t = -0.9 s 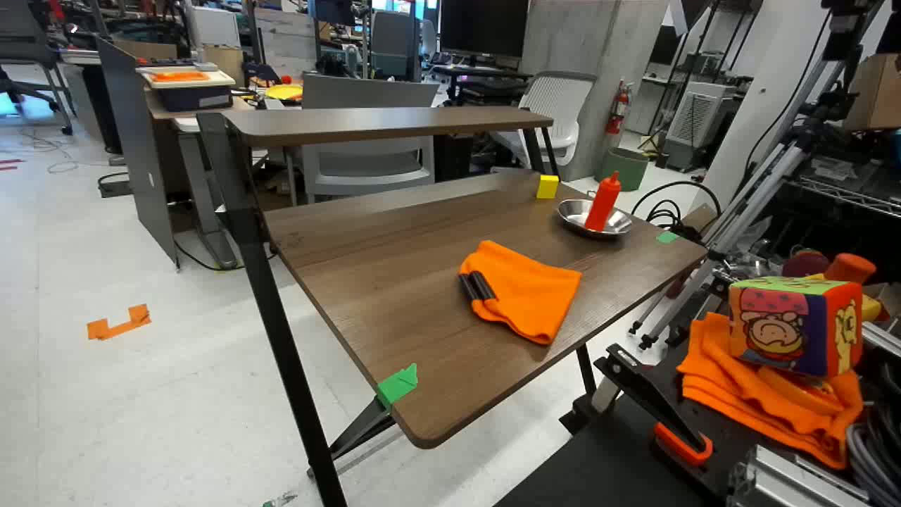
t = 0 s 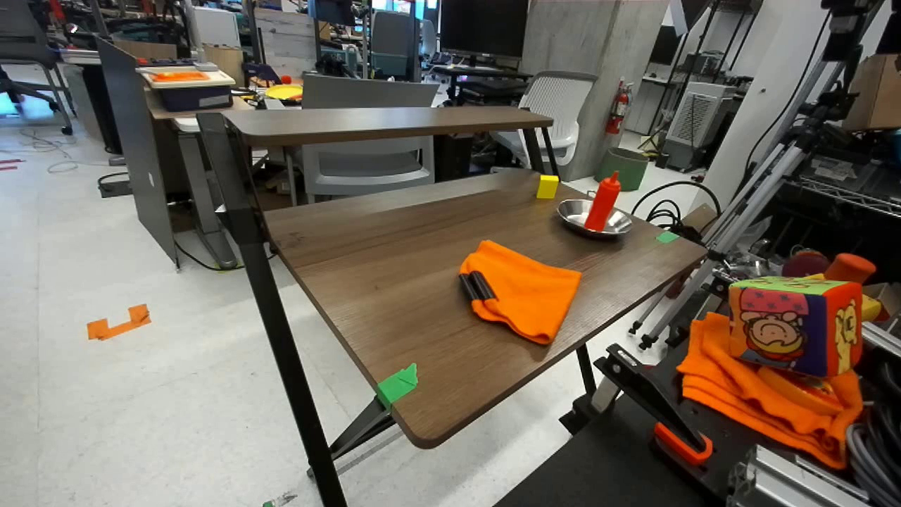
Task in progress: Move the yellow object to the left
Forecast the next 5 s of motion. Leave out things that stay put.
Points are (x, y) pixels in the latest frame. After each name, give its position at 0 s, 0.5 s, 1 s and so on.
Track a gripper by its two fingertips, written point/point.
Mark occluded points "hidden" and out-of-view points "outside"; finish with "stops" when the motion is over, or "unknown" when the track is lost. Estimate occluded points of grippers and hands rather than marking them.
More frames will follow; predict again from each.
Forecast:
yellow block: (548, 187) (548, 187) (548, 187) (548, 187) (548, 187) (548, 187) (548, 187) (544, 180) (534, 157) (523, 135) (506, 110)
gripper: (890, 53)/(840, 61) (801, 22)/(752, 28) (706, 48)/(660, 49) (636, 102)/(589, 103) (591, 147)/(546, 147) (570, 169)/(527, 168) (572, 178)/(530, 180) (572, 189)/(537, 191) (564, 184)/(546, 185) (553, 157)/(534, 159) (515, 111)/(496, 112)

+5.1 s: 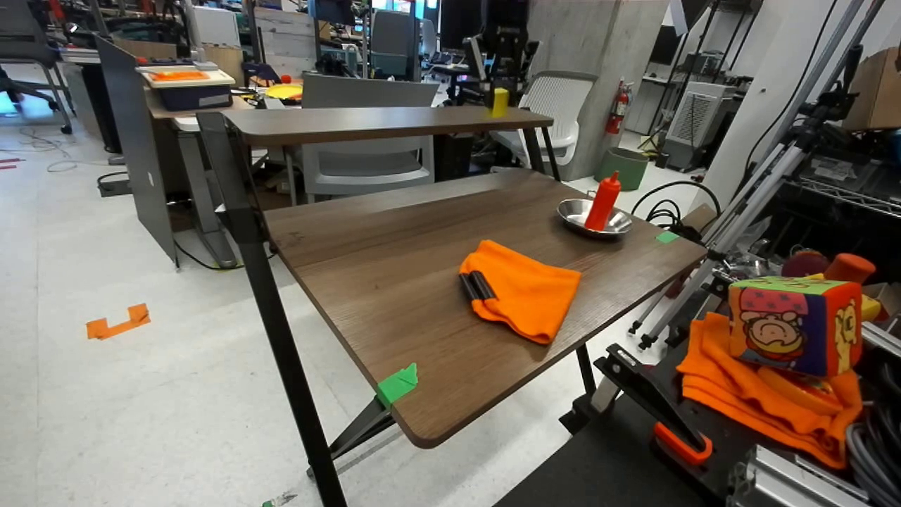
yellow block: (498, 103) (499, 113) (501, 124) (519, 145) (519, 175) (497, 200) (481, 210) (474, 211) (466, 211) stops
gripper: (510, 107)/(491, 108) (513, 116)/(496, 119) (517, 125)/(500, 129) (536, 142)/(518, 147) (537, 173)/(520, 180) (510, 206)/(493, 213) (487, 206)/(470, 214) (486, 214)/(450, 232) (485, 218)/(446, 237) (477, 208)/(431, 222) (492, 131)/(440, 138)

